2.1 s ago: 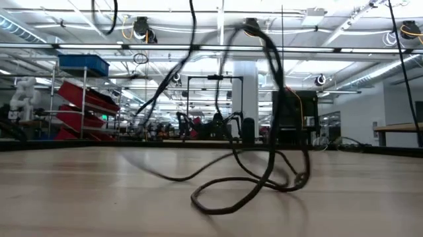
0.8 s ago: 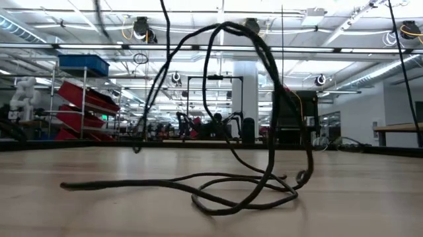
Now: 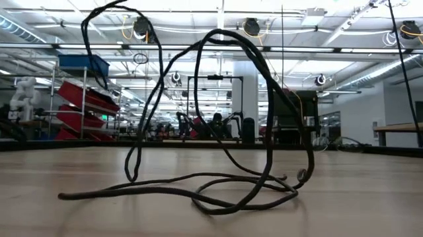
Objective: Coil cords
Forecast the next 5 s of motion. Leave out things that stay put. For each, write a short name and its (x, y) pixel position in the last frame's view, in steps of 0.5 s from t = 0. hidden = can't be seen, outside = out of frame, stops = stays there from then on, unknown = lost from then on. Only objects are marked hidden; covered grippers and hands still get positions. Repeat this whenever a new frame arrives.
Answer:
black cord: (202, 121) (200, 120) (200, 121) (199, 124) (197, 127) (186, 123) (175, 119) (168, 116) (176, 115) (176, 115) (186, 118)

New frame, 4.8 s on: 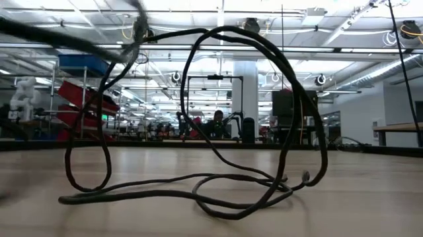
black cord: (176, 116) (194, 119) (186, 115) (185, 113) (185, 115) (184, 115) (183, 117) (182, 121) (186, 125) (186, 128) (185, 132)

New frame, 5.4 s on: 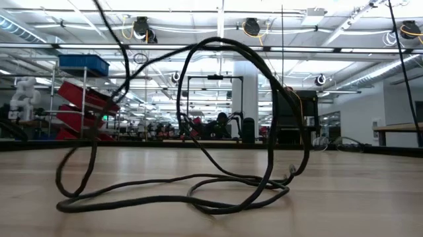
black cord: (185, 134) (186, 134) (185, 134) (181, 133) (181, 133) (183, 132) (188, 131) (197, 131) (207, 131) (215, 128) (214, 129)

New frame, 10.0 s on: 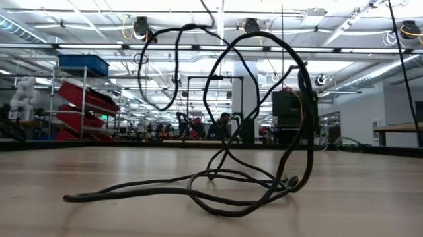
black cord: (223, 126) (219, 126) (219, 125) (218, 122) (222, 122) (226, 121) (229, 121) (231, 122) (238, 121) (250, 122) (260, 131)

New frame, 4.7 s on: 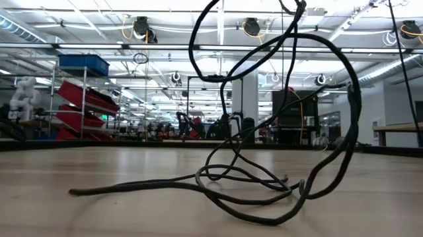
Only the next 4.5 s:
black cord: (255, 122) (258, 134) (238, 134) (236, 136) (234, 137) (233, 138) (237, 136) (242, 116) (250, 117) (259, 134)

